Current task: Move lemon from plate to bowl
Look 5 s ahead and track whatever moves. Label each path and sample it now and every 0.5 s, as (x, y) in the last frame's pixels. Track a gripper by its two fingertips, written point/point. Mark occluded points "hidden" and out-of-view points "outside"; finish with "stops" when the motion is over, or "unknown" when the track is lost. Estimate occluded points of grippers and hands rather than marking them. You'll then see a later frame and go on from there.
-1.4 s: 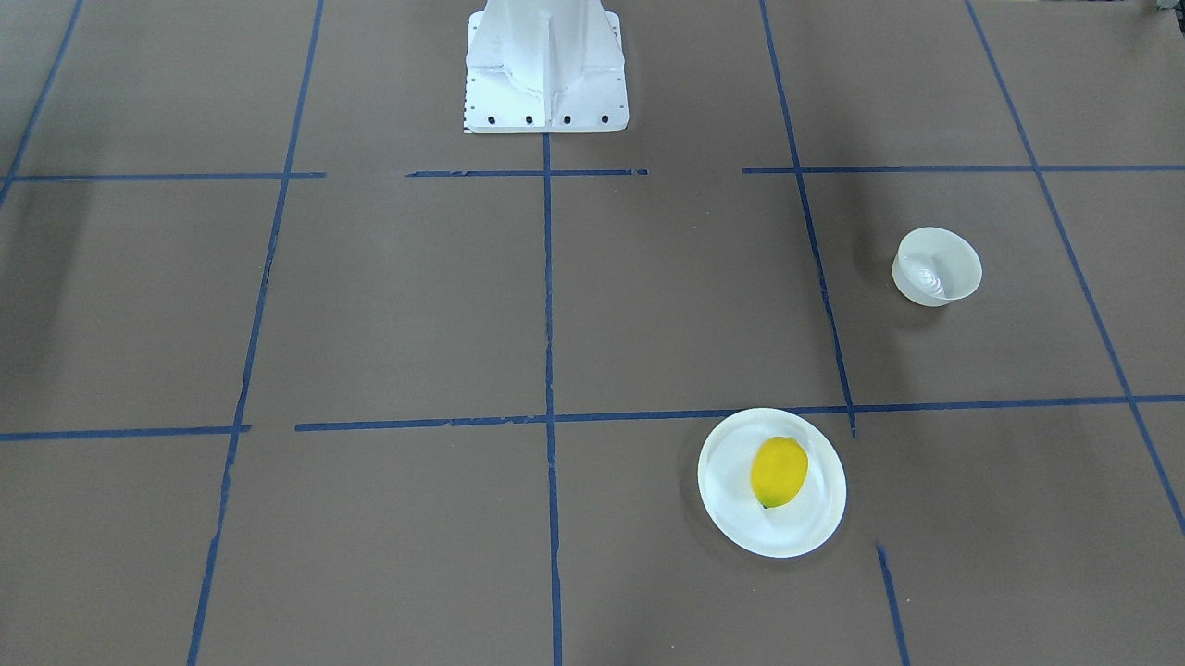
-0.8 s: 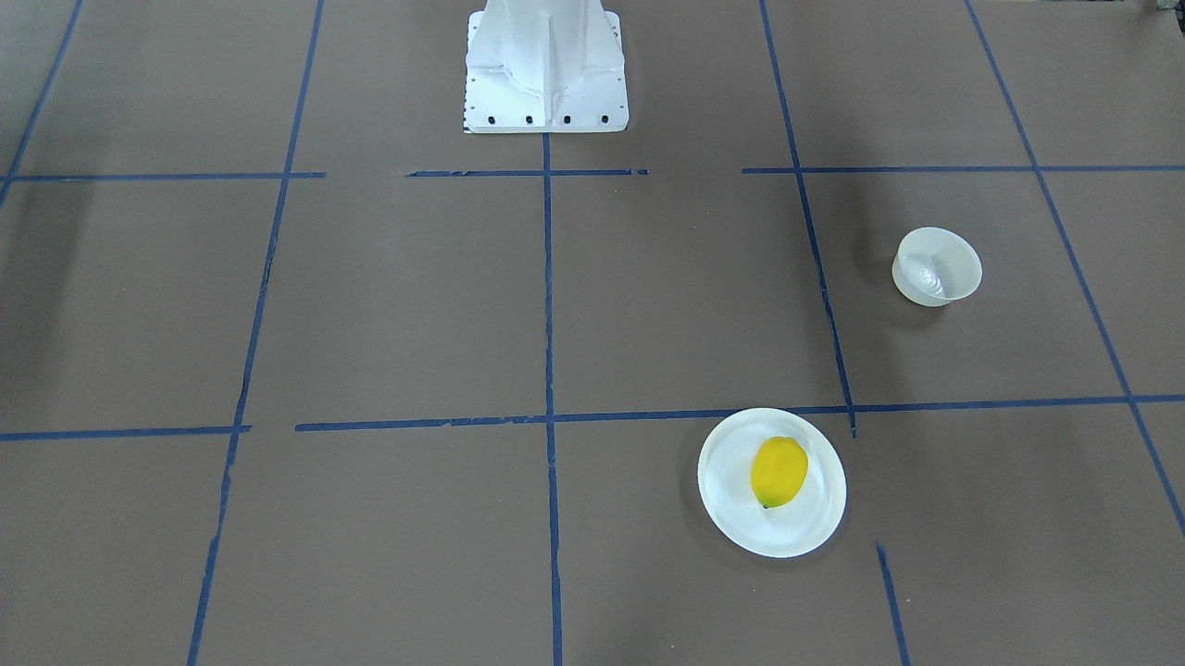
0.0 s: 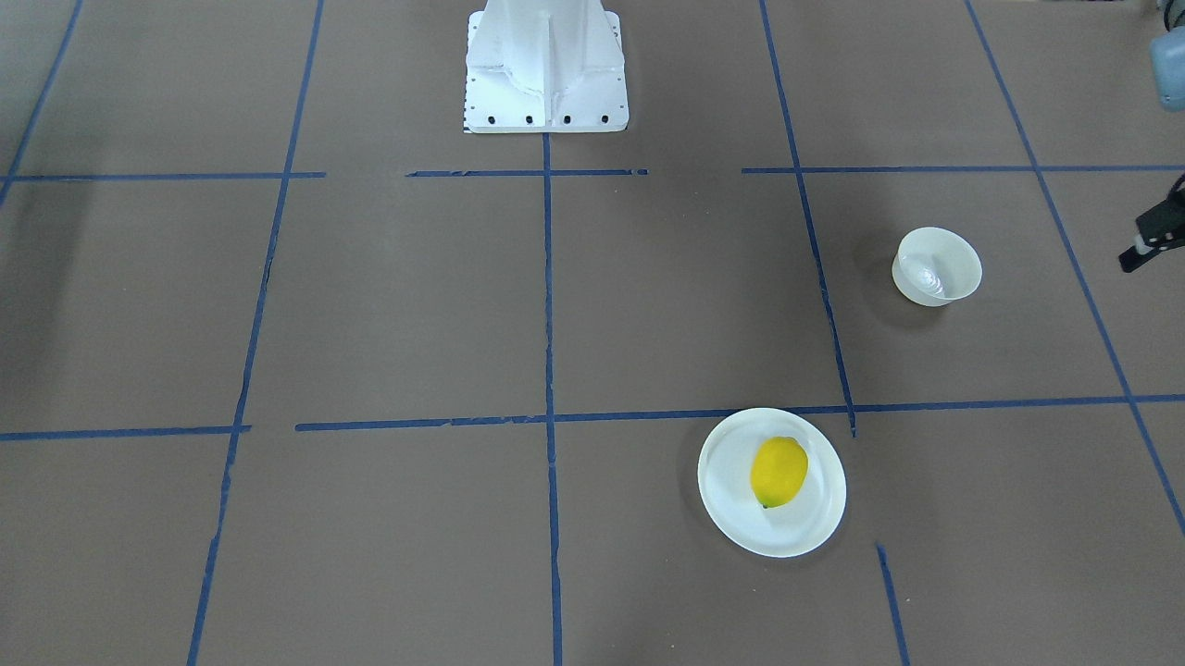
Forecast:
yellow lemon: (779, 472) (779, 472) (779, 472) (779, 472) (779, 472) (779, 473) (779, 475) (804, 460) (855, 414) (904, 349) (954, 284)
robot's left gripper: (1161, 299)/(1088, 280) (997, 339)/(925, 329) (909, 410)/(835, 408) (847, 467)/(774, 468) (818, 476)/(748, 476) (805, 479)/(737, 479) (794, 490)/(731, 489) (811, 496)/(760, 496) (874, 424)/(822, 422) (957, 322)/(908, 319) (984, 278)/(942, 280)

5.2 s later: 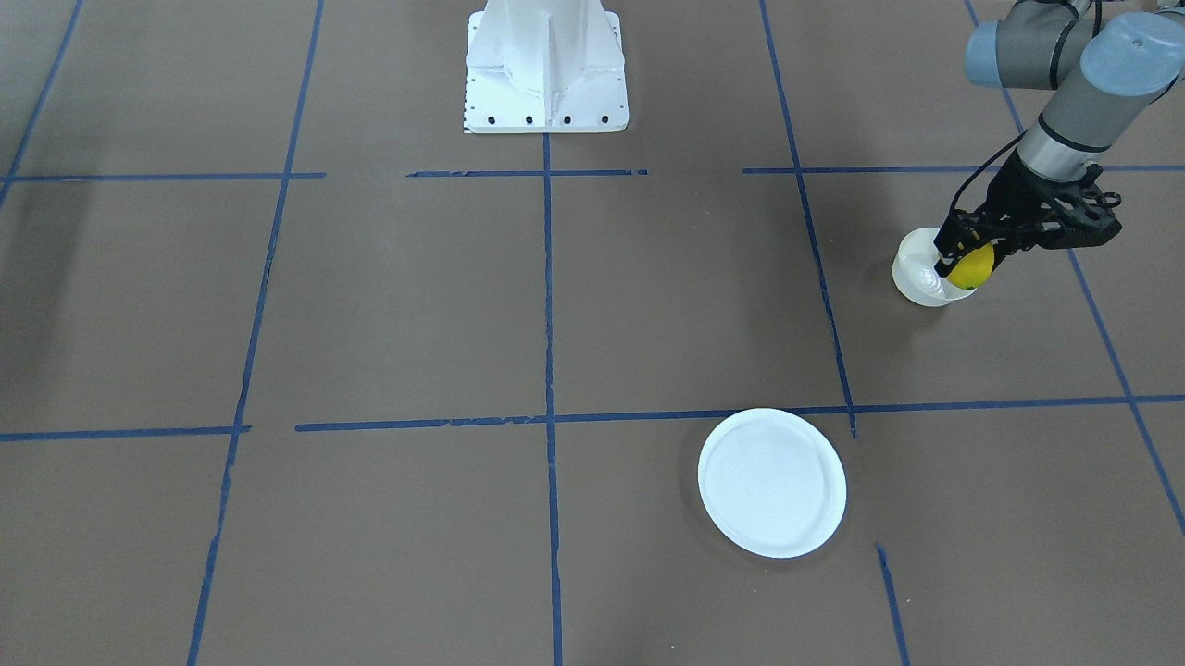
yellow lemon: (970, 263) (959, 265) (947, 268) stops
robot's left gripper: (978, 279)/(937, 281) (969, 281)/(927, 282) (978, 270)/(921, 269) (1016, 272)/(953, 260) (1159, 282)/(1080, 264) outside/(1175, 237) outside stops

